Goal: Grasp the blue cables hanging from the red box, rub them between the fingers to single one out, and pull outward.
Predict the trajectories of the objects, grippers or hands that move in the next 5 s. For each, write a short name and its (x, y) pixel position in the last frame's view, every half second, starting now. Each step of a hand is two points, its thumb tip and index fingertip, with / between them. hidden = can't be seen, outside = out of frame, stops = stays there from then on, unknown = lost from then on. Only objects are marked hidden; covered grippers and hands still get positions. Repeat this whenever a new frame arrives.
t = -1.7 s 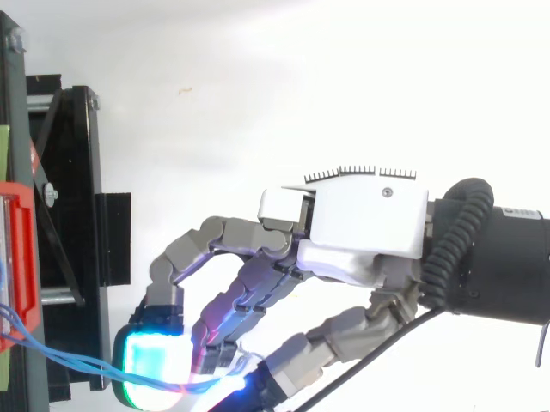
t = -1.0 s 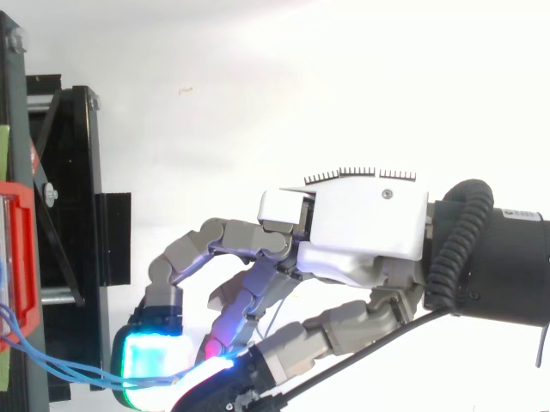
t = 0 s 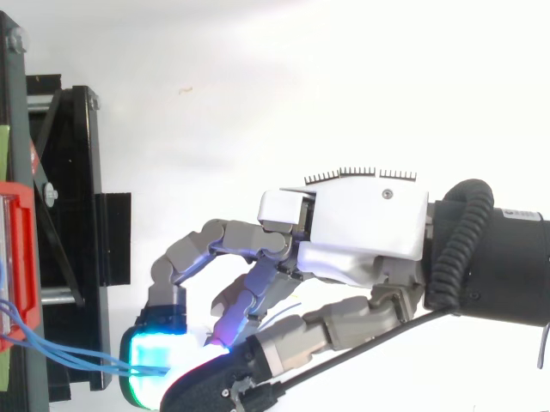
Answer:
blue cable bundle: (127, 368) (126, 366) (125, 363) (122, 359) (119, 356) (116, 353) (116, 355) (116, 352) (119, 349) (130, 336) (138, 322)
robot hand: (167, 406)/(156, 403) (179, 409)/(155, 403) (191, 410)/(153, 403) (175, 408)/(149, 405) (160, 394)/(145, 405) (155, 386)/(146, 403) (162, 403)/(144, 402) (163, 400)/(142, 401) (166, 383)/(151, 397) (200, 381)/(195, 380) (220, 379)/(216, 374)

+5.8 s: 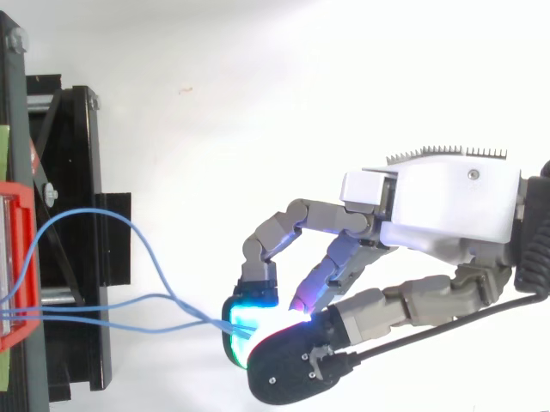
blue cable bundle: (150, 300) (152, 303) (159, 310) (157, 303) (158, 303) (158, 300) (158, 297) (158, 297) (159, 297) (167, 280) (177, 252)
robot hand: (252, 375)/(250, 364) (259, 390)/(259, 364) (289, 409)/(255, 360) (272, 401)/(248, 361) (275, 400)/(259, 358) (262, 380)/(253, 351) (250, 363)/(248, 347) (251, 363)/(252, 346) (251, 358)/(256, 345) (264, 334)/(268, 320) (287, 295)/(288, 271)

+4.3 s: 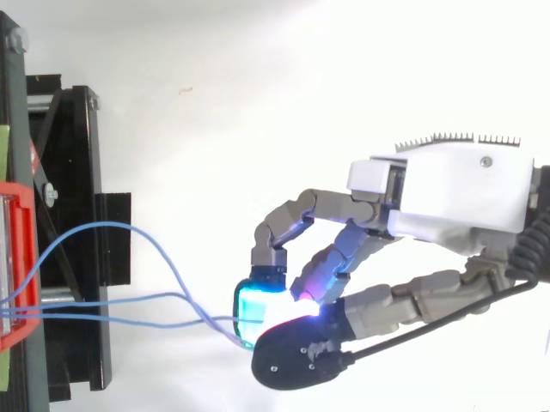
blue cable bundle: (161, 299) (175, 252) (180, 251) (180, 253) (180, 256) (180, 256) (180, 256) (171, 265) (160, 277) (149, 289) (133, 296)
robot hand: (255, 360)/(259, 348) (278, 294)/(281, 278) (300, 295)/(299, 260) (299, 298)/(300, 264) (298, 300)/(301, 268) (291, 287)/(302, 269) (291, 290)/(302, 270) (276, 318)/(283, 293) (257, 350)/(260, 321) (238, 383)/(236, 350) (218, 397)/(210, 363)

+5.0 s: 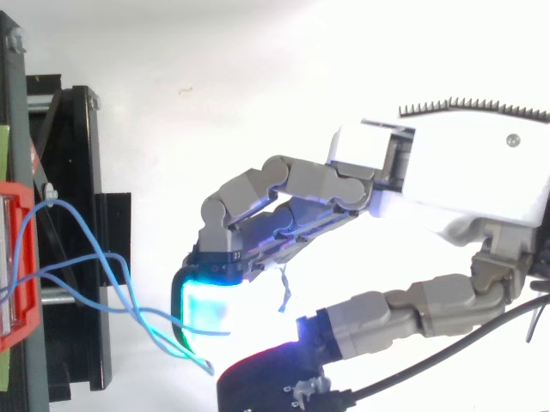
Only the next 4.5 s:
blue cable bundle: (133, 296) (148, 296) (153, 280) (165, 257) (176, 234) (168, 254) stops
robot hand: (218, 397)/(210, 363) (242, 382)/(232, 349) (259, 337)/(245, 315) (292, 276)/(279, 252) (325, 214)/(313, 190) (308, 260)/(291, 232) stops

